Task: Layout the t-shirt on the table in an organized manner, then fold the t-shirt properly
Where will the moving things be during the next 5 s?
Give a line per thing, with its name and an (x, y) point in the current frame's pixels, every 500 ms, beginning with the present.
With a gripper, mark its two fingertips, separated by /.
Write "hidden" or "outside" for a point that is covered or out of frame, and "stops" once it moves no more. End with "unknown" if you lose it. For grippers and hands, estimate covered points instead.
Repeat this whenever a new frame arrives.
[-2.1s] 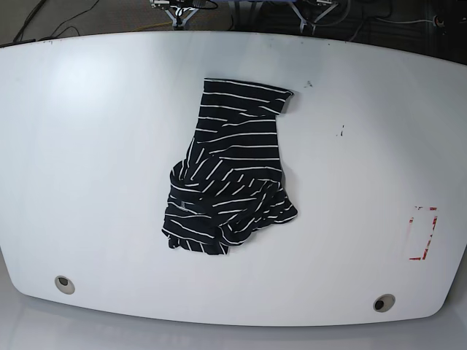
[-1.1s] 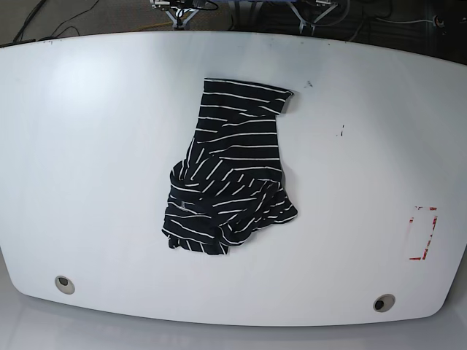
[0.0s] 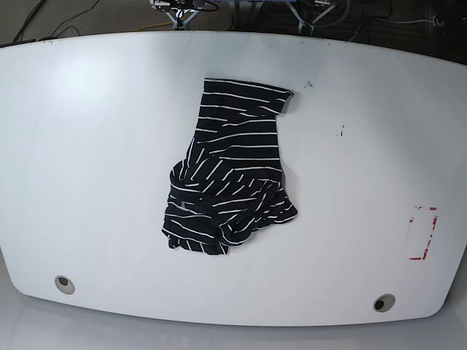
robot's left gripper: (300, 13)/(299, 13) (300, 12)/(299, 12) (300, 12)/(299, 12) (301, 11)/(299, 11) (301, 11)/(300, 11) (307, 12)/(295, 10) (319, 13)/(298, 9) (327, 3)/outside outside outside outside
robot's right gripper: (196, 6)/(196, 6) (196, 6)/(195, 6) (196, 6)/(195, 6) (198, 12)/(197, 12) (198, 11)/(197, 11) (197, 11)/(194, 11) (195, 3)/(180, 2) (180, 1)/(165, 1) outside outside outside

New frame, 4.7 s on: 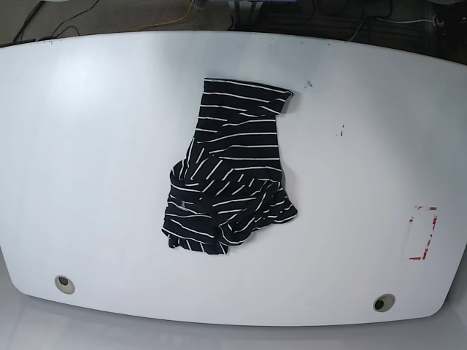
robot's left gripper: outside outside outside (386, 3)/(358, 0) (390, 19)/(360, 15) (403, 36)/(373, 31) (403, 60)/(373, 56) (397, 76)/(367, 73) (389, 91)/(359, 88) (388, 103)/(359, 100) (386, 114)/(349, 109)
robot's right gripper: outside outside outside outside outside outside (134, 22)/(114, 23) (130, 50)/(109, 51) (128, 82)/(107, 82) (160, 97)/(140, 100) (174, 108)/(155, 111)

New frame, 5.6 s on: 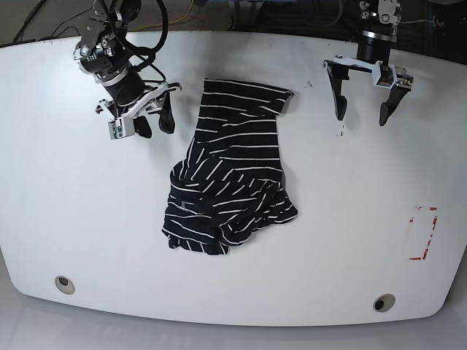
black striped t-shirt: (229, 174) (229, 174) (229, 174) (229, 174) (229, 174) (229, 174) (229, 174) (229, 174) (229, 174) (228, 175) (226, 184)
robot's left gripper: (380, 124)/(343, 119) (382, 124)/(345, 121) (389, 125)/(352, 123) (396, 125)/(359, 124) (405, 126)/(368, 125) (416, 124)/(379, 124) (424, 122)/(387, 123) stops
robot's right gripper: (171, 132)/(153, 135) (189, 124)/(170, 130) (195, 113)/(176, 118) (202, 108)/(184, 112) (221, 100)/(203, 106) (217, 104)/(200, 110) (215, 103)/(198, 108) (230, 97)/(213, 105) (230, 97)/(223, 101) (214, 107)/(212, 108) (214, 130)/(212, 131)

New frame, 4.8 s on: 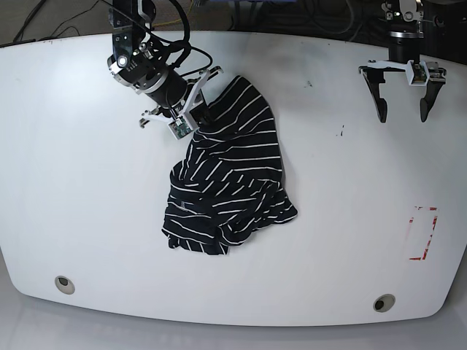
black striped t-shirt: (227, 176) (224, 196) (211, 202) (196, 206) (176, 212) (156, 217) (150, 217) (150, 217) (151, 214) stops
robot's left gripper: (423, 120)/(386, 121) (424, 129)/(387, 130) (429, 152)/(391, 153) (399, 174)/(359, 169) (361, 189)/(320, 180) (322, 184)/(283, 171) (279, 178)/(243, 163) (263, 199)/(229, 186) (254, 197)/(222, 184) (255, 194)/(223, 181) (248, 195)/(227, 187)
robot's right gripper: (211, 124)/(209, 125) (200, 176)/(198, 178) (166, 213)/(163, 214) (108, 252)/(106, 253) (83, 271)/(81, 272) (62, 303)/(60, 304) (58, 313)/(56, 314) (60, 309)/(58, 310) (64, 301)/(61, 302) (63, 301)/(60, 302) (65, 294)/(63, 295)

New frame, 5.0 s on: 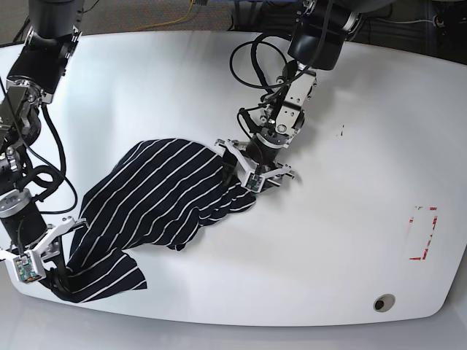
black striped t-shirt: (152, 211) (153, 211) (149, 214) (145, 216) (143, 217) (143, 211) (144, 210) (144, 210) (146, 209) stops
robot's left gripper: (248, 195)/(227, 187) (236, 190)/(234, 189) (241, 201)/(239, 201) (285, 219)/(283, 218) (310, 229)/(308, 228) (292, 226)/(248, 214) (284, 228)/(244, 219) (285, 218)/(249, 221) (268, 211)/(236, 211) (260, 212)/(227, 212) (256, 214)/(224, 214)
robot's right gripper: (65, 294)/(63, 295) (66, 292)/(64, 293) (55, 294)/(53, 294) (38, 294)/(36, 294) (30, 293)/(27, 293) (40, 286)/(37, 286) (41, 282)/(39, 283) (41, 283)/(39, 283) (42, 283)/(40, 283) (47, 279)/(45, 279) (48, 279)/(45, 279)

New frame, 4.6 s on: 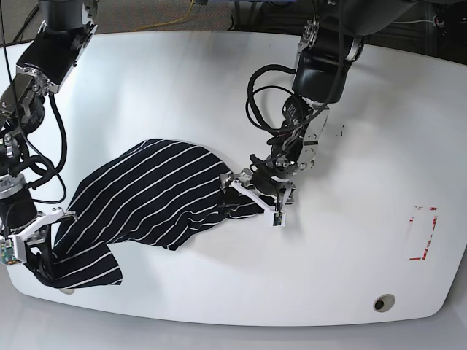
black striped t-shirt: (148, 207) (148, 207) (148, 207) (148, 207) (148, 207) (148, 208) (155, 224) (173, 241) (197, 259) (218, 276) (221, 285)
robot's left gripper: (258, 214)/(225, 214) (256, 214)/(225, 214) (250, 220)/(232, 220) (248, 221)/(238, 221) (244, 219)/(242, 219) (244, 222)/(242, 222) (261, 259)/(259, 259) (300, 284)/(298, 284) (355, 313)/(353, 313) (384, 347)/(382, 347) outside
robot's right gripper: (47, 279)/(45, 280) (47, 279)/(45, 279) (47, 279)/(45, 279) (47, 279)/(45, 279) (47, 279)/(45, 279) (46, 280)/(43, 280) (39, 281)/(37, 282) (34, 288)/(32, 288) (24, 300)/(22, 300) (29, 324)/(26, 325) (34, 339)/(31, 339)

